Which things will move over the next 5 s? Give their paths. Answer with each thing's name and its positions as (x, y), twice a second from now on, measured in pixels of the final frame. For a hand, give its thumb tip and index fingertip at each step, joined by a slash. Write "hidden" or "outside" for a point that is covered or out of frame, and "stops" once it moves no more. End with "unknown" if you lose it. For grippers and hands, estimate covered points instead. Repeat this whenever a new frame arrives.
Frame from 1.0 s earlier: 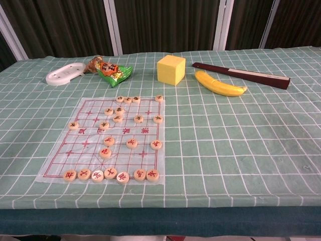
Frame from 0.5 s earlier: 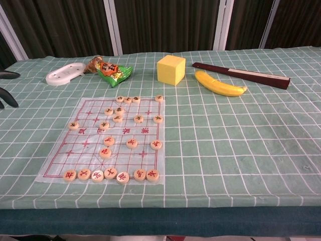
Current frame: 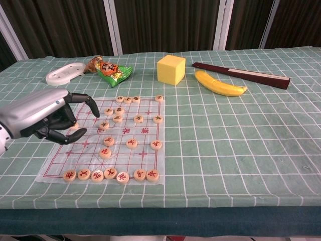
round wooden xiangqi piece with red character: (105, 153) (105, 153) (105, 153) (105, 153) (105, 153) (103, 155) (106, 141) (112, 114) (116, 104) (117, 110) (117, 113)
silver and black robot hand: (85, 130)/(98, 116) (106, 152)/(120, 134) (103, 157)/(117, 139) (102, 159)/(115, 143) (101, 161)/(113, 146) (100, 161)/(108, 150) (104, 147)/(111, 136) (110, 119)/(116, 110) (114, 109)/(119, 100) (116, 115)/(120, 106) (116, 118)/(120, 109)

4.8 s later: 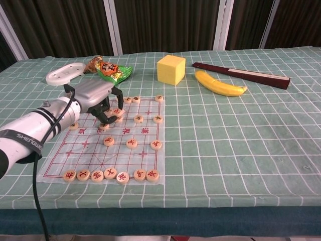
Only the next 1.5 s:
silver and black robot hand: (116, 117)/(120, 109) (115, 119)/(120, 110) (117, 115)/(127, 100) (24, 123)/(35, 103)

